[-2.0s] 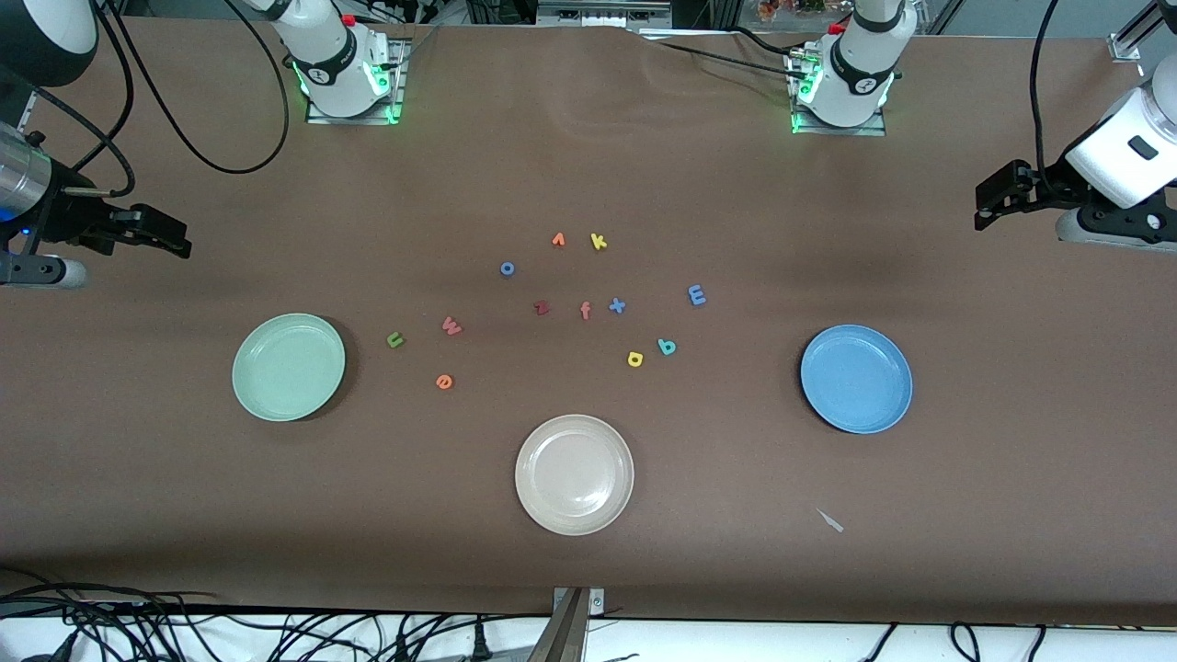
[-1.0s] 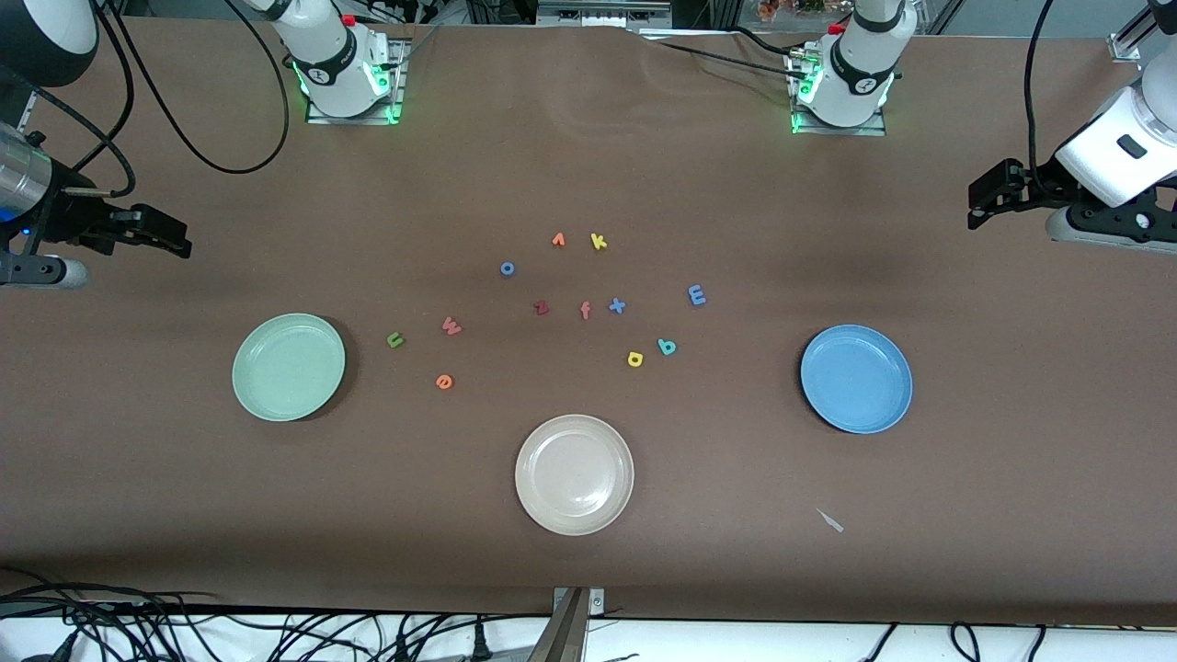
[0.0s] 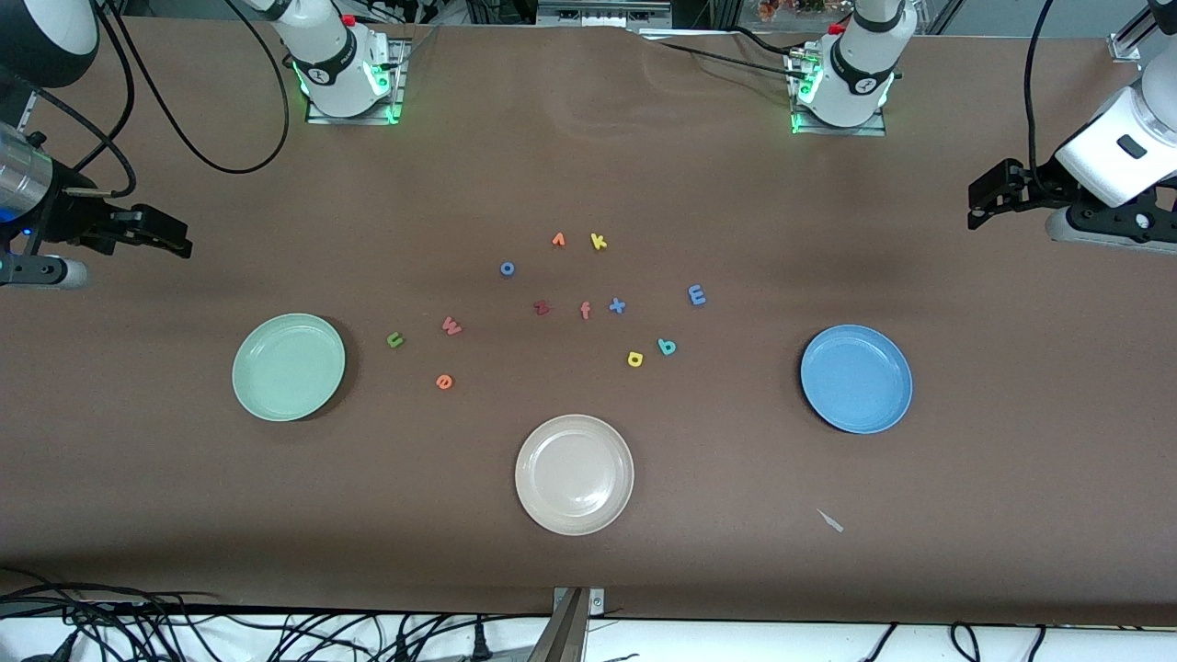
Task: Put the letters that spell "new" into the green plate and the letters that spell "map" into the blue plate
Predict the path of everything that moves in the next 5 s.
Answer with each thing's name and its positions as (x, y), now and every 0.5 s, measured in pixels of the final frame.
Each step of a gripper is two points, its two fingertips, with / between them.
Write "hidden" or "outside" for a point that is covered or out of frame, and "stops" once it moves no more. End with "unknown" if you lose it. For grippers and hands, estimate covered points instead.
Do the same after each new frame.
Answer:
robot's left gripper: (972, 223)/(1049, 233) (972, 223)/(1049, 233) (972, 223)/(1048, 233) (972, 223)/(1048, 233) (972, 223)/(1048, 233) (972, 223)/(1048, 233) (972, 223)/(1048, 233) (972, 223)/(1048, 233) (972, 223)/(1048, 233) (970, 223)/(1046, 233) (891, 233)/(960, 252)

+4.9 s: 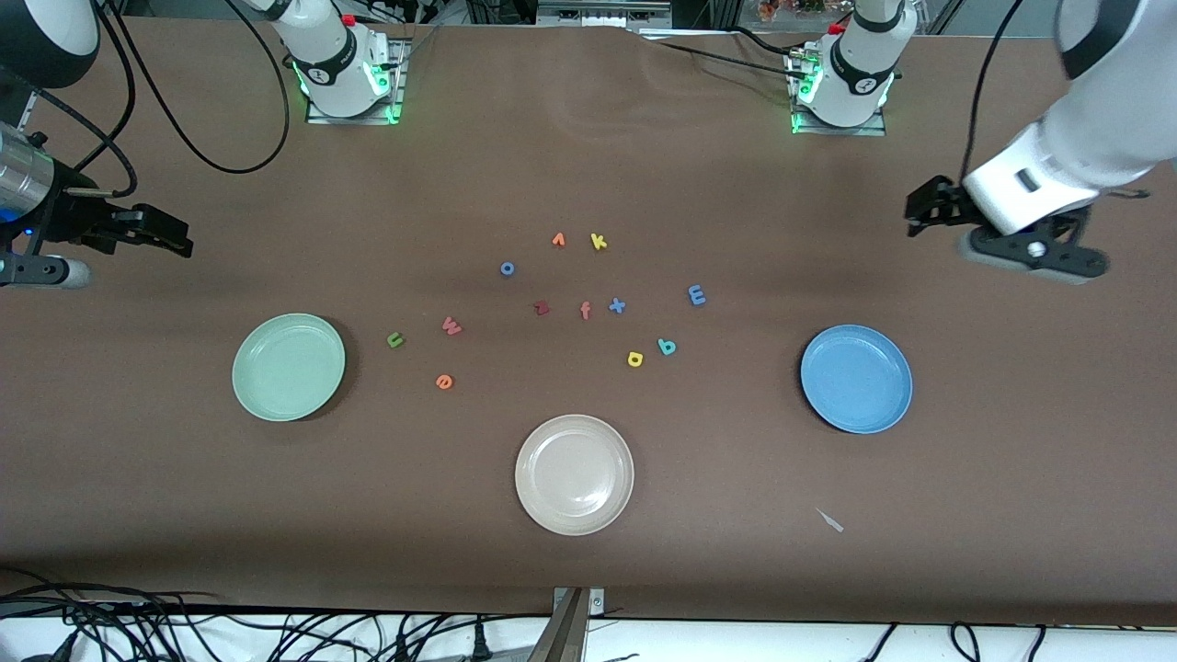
robot's left gripper: (912, 230)/(983, 247) (800, 251)/(864, 259) (710, 276)/(767, 270) (672, 287)/(723, 282) (678, 295)/(720, 287) (673, 296)/(710, 288) (677, 297)/(704, 292) (689, 295)/(702, 292) (733, 294)/(748, 292) (833, 352)/(849, 352) (836, 365)/(851, 366)
robot's right gripper: (117, 247)/(187, 250) (129, 250)/(198, 252) (221, 276)/(283, 271) (314, 321)/(370, 313) (378, 329)/(428, 320) (407, 333)/(454, 323) (415, 337)/(458, 318) (432, 336)/(467, 317) (447, 332)/(459, 325) (436, 335)/(449, 328) (356, 344)/(371, 339)

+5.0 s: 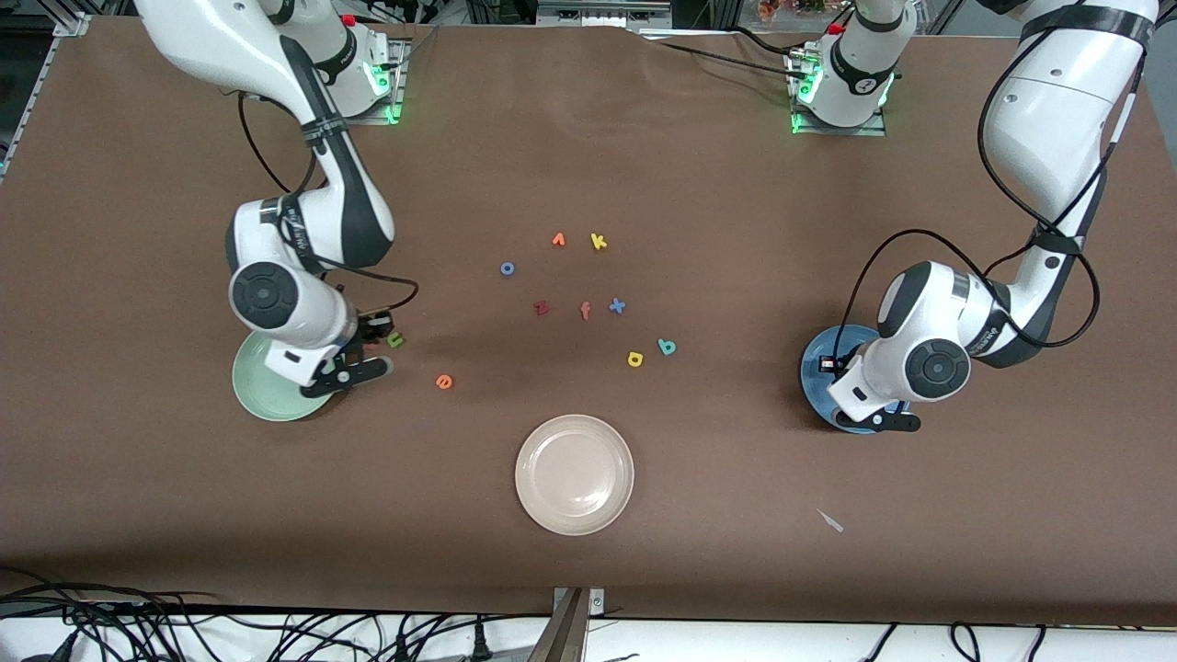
robot's left gripper: (836, 365)/(850, 366) (816, 367)/(860, 370) (710, 343)/(760, 334) (662, 355)/(703, 339) (653, 352)/(685, 339) (658, 350)/(680, 341) (668, 347)/(681, 342) (733, 354)/(748, 350) (837, 373)/(853, 373) (883, 378)/(899, 379) (862, 376)/(894, 378)
robot's right gripper: (358, 343)/(373, 339) (288, 354)/(304, 352) (266, 363)/(308, 360) (315, 363)/(365, 354) (354, 354)/(402, 344) (365, 346)/(408, 333) (376, 345)/(411, 334) (383, 345)/(408, 338) (387, 345)/(401, 341) (388, 344)/(403, 339) (321, 363)/(337, 360)

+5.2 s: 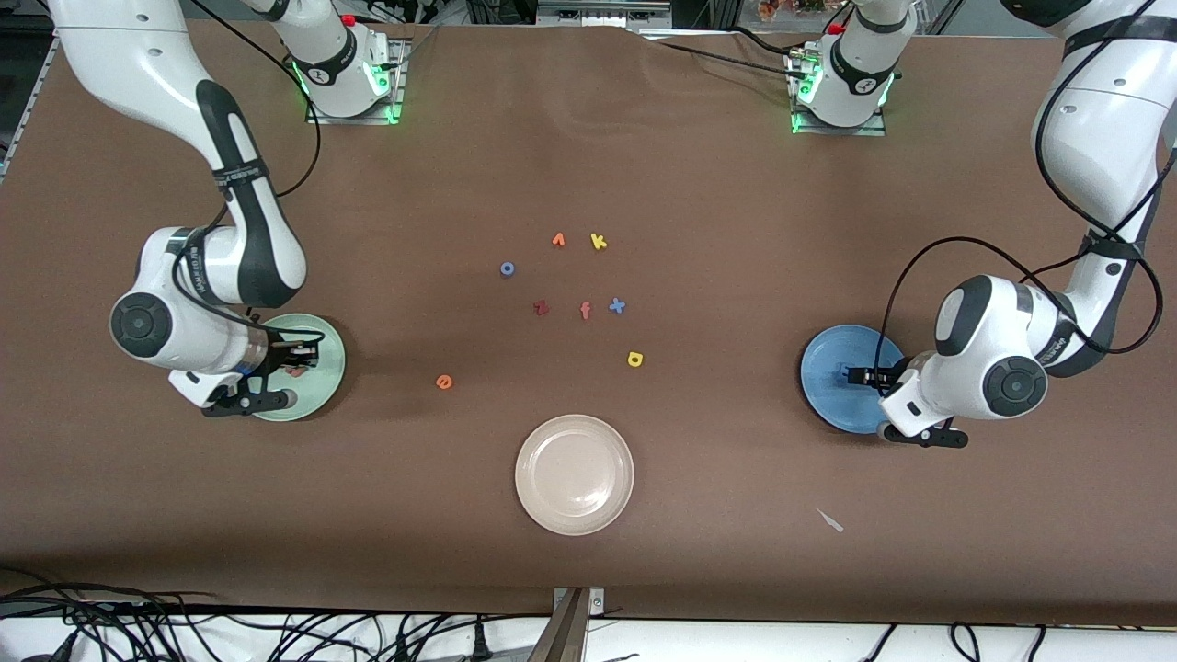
robot's left gripper: (855, 376)/(900, 381) (772, 362)/(822, 358) (662, 349)/(710, 336) (621, 352)/(660, 331) (621, 364)/(651, 346) (622, 366)/(650, 349) (625, 366)/(650, 352) (627, 365)/(646, 354) (629, 363)/(643, 355) (665, 366)/(680, 359) (777, 376)/(795, 372)
robot's right gripper: (296, 364)/(311, 362) (287, 367)/(332, 363) (340, 369)/(390, 369) (396, 375)/(443, 382) (422, 382)/(465, 390) (431, 384)/(460, 390) (438, 386)/(453, 389) (429, 386)/(443, 388) (355, 378)/(371, 377) (295, 360)/(310, 357) (275, 362)/(318, 354)

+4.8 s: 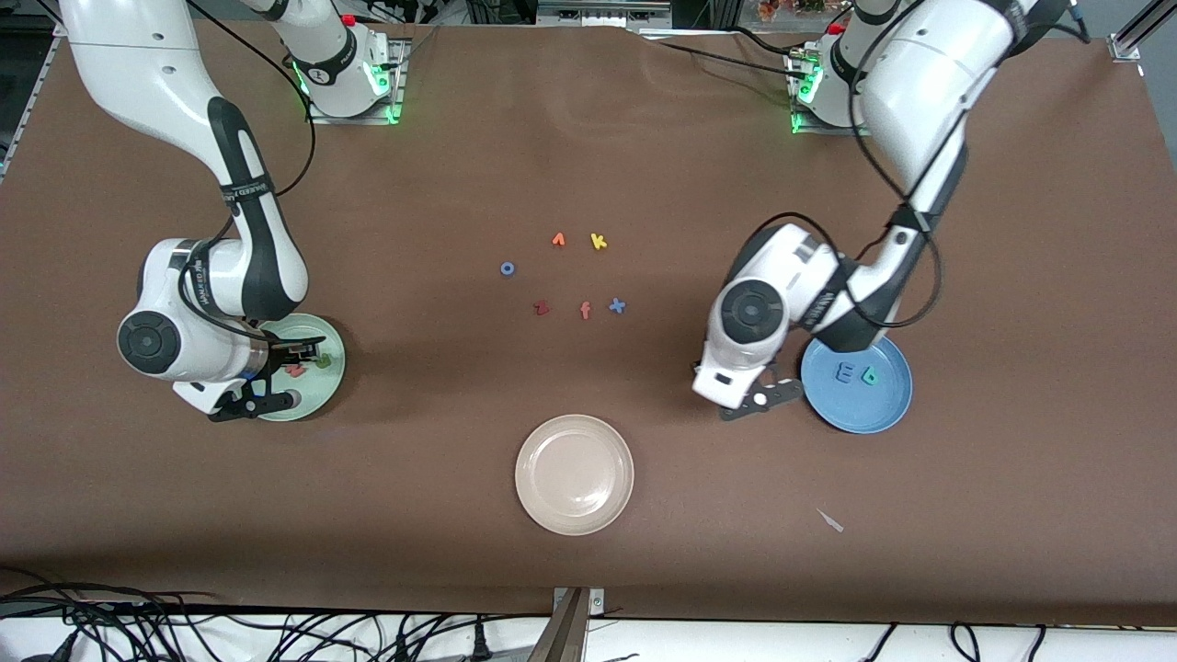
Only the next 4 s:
robot's left gripper: (719, 370)/(736, 364) (829, 384)/(848, 382) (825, 378)/(843, 377) (819, 379)/(836, 378) (813, 385)/(857, 382) (842, 358)/(906, 355) (912, 294)/(985, 292) (958, 256)/(1030, 253) (970, 240)/(1042, 236)
robot's right gripper: (286, 361)/(311, 356) (274, 348)/(326, 339) (252, 311)/(308, 300) (193, 259)/(257, 246) (124, 207)/(195, 199) (109, 205)/(182, 200) stops

